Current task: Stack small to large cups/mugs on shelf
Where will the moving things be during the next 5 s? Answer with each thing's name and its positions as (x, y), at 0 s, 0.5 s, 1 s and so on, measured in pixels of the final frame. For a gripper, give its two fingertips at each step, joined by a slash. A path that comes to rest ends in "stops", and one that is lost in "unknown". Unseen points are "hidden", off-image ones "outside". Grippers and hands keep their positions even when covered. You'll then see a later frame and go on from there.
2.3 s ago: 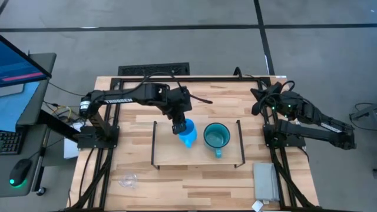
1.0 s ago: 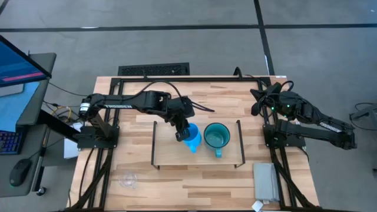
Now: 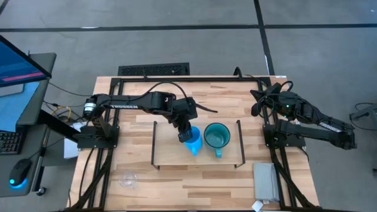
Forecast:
robot's left gripper: (191, 129)/(191, 129) (191, 129)/(191, 129) (190, 129)/(192, 133) (190, 130)/(191, 134) (191, 130)/(191, 134) (192, 130)/(192, 133) (192, 131)/(192, 136) (192, 130)/(192, 135) (192, 129)/(192, 134) (191, 123)/(191, 128) (191, 90)/(191, 97)

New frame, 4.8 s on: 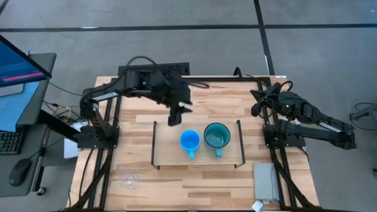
robot's left gripper: (192, 104)/(192, 110) (180, 81)/(181, 88) (157, 74)/(158, 81) (138, 82)/(139, 89) (132, 100)/(133, 105) (132, 117)/(132, 120) (124, 128)/(124, 130) (124, 137)/(124, 138) (124, 137)/(124, 137) (124, 136)/(124, 136) (123, 144)/(123, 144)

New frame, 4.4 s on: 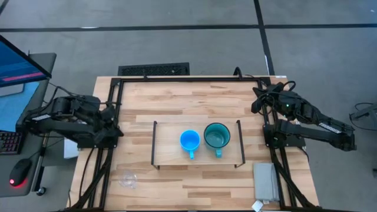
robot's left gripper: (124, 135)/(124, 135) (124, 143)/(124, 143) (120, 157)/(120, 157) (121, 169)/(121, 169) (119, 176)/(119, 176) (116, 170)/(117, 173) (118, 169)/(121, 173) (117, 177)/(121, 179) (118, 172)/(122, 175) stops

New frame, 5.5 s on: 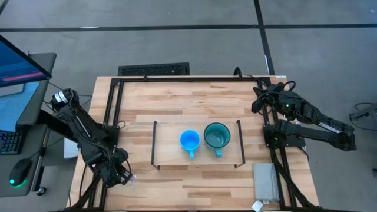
clear plastic cup: (128, 180) (129, 180) (130, 180) (133, 181) (134, 175) (137, 154) (146, 146) (154, 138) (161, 137) (164, 141) (165, 142)
robot's left gripper: (121, 173)/(123, 174) (121, 174)/(122, 174) (122, 174)/(122, 174) (126, 175)/(126, 175) (126, 165)/(126, 165) (130, 146)/(130, 146) (137, 131)/(137, 131) (146, 125)/(146, 125) (156, 127)/(156, 127) (162, 130)/(162, 130) (160, 132)/(160, 132)

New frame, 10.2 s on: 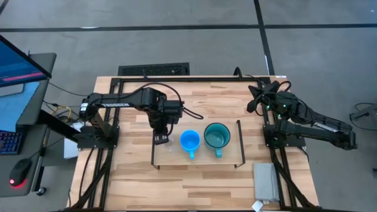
robot's left gripper: (162, 132)/(163, 135) (162, 133)/(162, 136) (164, 133)/(164, 135) (164, 134)/(164, 136) (165, 134)/(165, 137) (168, 135)/(167, 138) (167, 134)/(167, 136) (166, 135)/(166, 139) (165, 135)/(164, 140) (169, 117)/(169, 123) (146, 77)/(148, 84)

